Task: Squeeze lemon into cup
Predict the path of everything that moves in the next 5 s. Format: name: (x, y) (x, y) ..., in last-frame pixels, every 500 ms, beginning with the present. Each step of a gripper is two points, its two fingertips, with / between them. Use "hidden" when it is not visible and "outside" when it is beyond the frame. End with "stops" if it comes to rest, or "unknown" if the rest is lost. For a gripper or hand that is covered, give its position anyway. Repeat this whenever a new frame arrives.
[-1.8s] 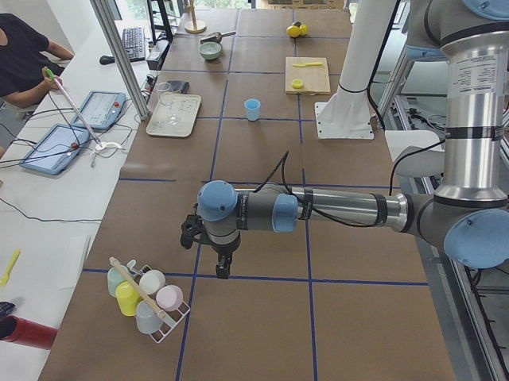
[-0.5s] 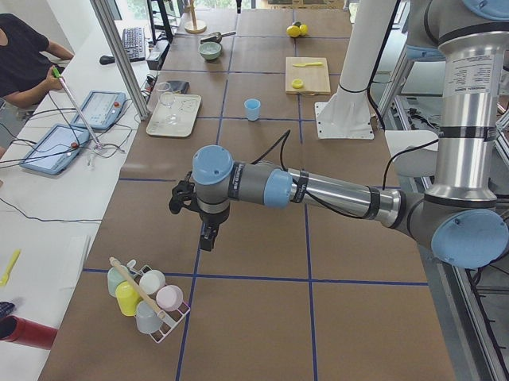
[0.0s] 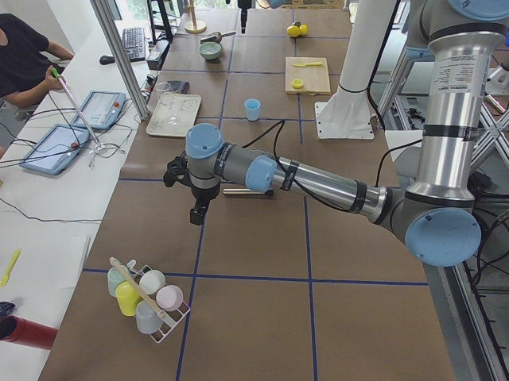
robot's left gripper: (200, 224)/(212, 200) (205, 204)/(215, 182) (211, 190)/(218, 169) (216, 180)/(222, 160) (220, 175)/(225, 155) stops
robot's right gripper: (243, 33)/(243, 26) (253, 49)/(255, 42) (268, 65)/(270, 59) (282, 79)/(282, 71) (290, 85)/(290, 77) (293, 86)/(293, 77) (294, 87)/(295, 78) stops

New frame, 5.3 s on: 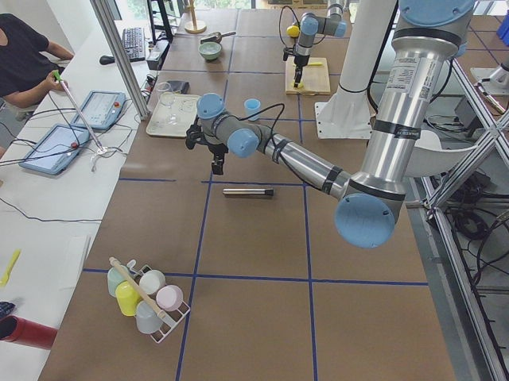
yellow lemon slice: (297, 83) (299, 83) (298, 80) (289, 76) (279, 73) (270, 81) (261, 91) (254, 98) stops
robot's right gripper: (295, 87)/(295, 81) (295, 86)/(295, 80) (294, 83)/(294, 77) (286, 78)/(287, 73) (274, 77)/(276, 72) (262, 86)/(265, 80) (254, 96)/(257, 90) (246, 103)/(250, 97) (245, 106)/(248, 100) (247, 104)/(250, 98) (248, 103)/(251, 97)

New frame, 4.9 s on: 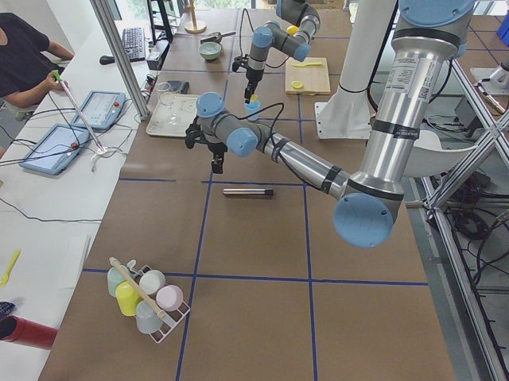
steel muddler with black tip: (248, 192) (248, 192) (248, 192) (248, 192) (248, 192) (248, 192) (248, 192) (248, 192) (248, 192) (245, 185) (242, 178)
robot's left gripper: (220, 173)/(225, 153) (220, 173)/(225, 153) (221, 171)/(226, 152) (227, 179)/(231, 160) (237, 190)/(238, 172) (245, 193)/(246, 176) (246, 197)/(246, 180) (244, 202)/(245, 185) (244, 202)/(245, 187) (245, 198)/(245, 192) (243, 191)/(243, 185)
robot's right gripper: (248, 103)/(251, 97) (247, 104)/(252, 95) (244, 98)/(250, 88) (236, 71)/(240, 62) (231, 51)/(233, 43) (230, 42)/(232, 34) stops

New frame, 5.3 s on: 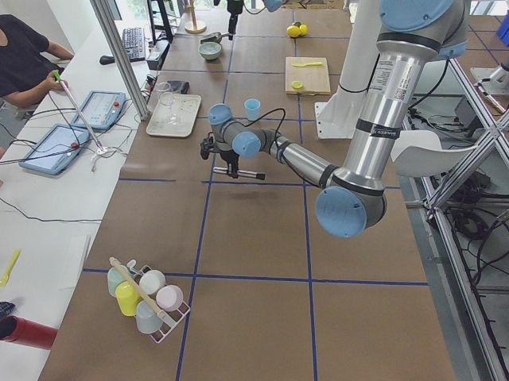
steel muddler with black tip: (239, 173) (217, 148) (209, 124) (208, 103) (209, 83) (219, 72) (236, 70) (241, 75) (246, 79) (250, 83) (250, 87)
robot's left gripper: (235, 177)/(236, 172) (209, 152)/(210, 147) (202, 127)/(204, 122) (191, 104)/(194, 99) (203, 83)/(206, 78) (214, 68)/(218, 64) (229, 70)/(232, 67) (239, 75)/(242, 71) (244, 79)/(247, 76) (246, 81)/(248, 77) (245, 84)/(248, 81)
robot's right gripper: (231, 41)/(233, 33) (232, 41)/(234, 34) (233, 40)/(236, 32) (235, 32)/(237, 24) (239, 15)/(240, 8) (244, 5)/outside (248, 3)/outside stops

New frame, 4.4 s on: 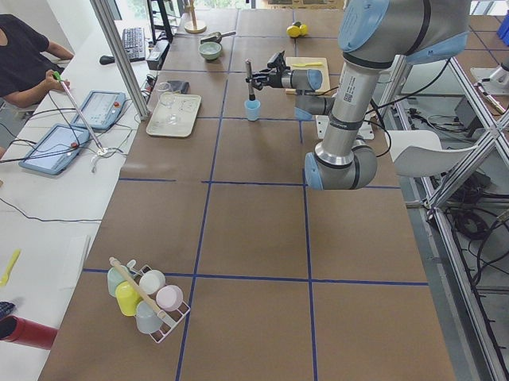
steel muddler with black tip: (251, 82) (250, 86) (250, 90) (250, 89) (250, 88) (250, 86) (245, 70) (242, 72) (241, 82) (249, 97) (254, 114)
robot's left gripper: (246, 80)/(248, 77) (246, 83)/(248, 80) (245, 89)/(248, 86) (245, 93)/(248, 90) (245, 95)/(248, 92) (246, 86)/(249, 82) (243, 66)/(247, 63) (235, 75)/(239, 73) (236, 81)/(240, 78) (240, 93)/(244, 89) (250, 122)/(252, 117)

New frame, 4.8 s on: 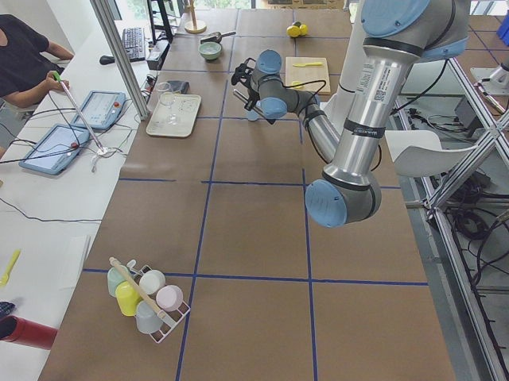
steel muddler with black tip: (254, 106) (254, 125) (251, 147) (245, 176) (239, 205) (237, 214) (235, 219) stops
robot's left gripper: (250, 111)/(253, 106) (249, 133)/(250, 128) (252, 156)/(254, 152) (249, 186)/(251, 181) (236, 211)/(237, 206) (233, 220)/(234, 215) (232, 224)/(233, 218) (231, 227)/(234, 213) (221, 212)/(225, 194) (191, 203)/(198, 182) (184, 230)/(197, 207)

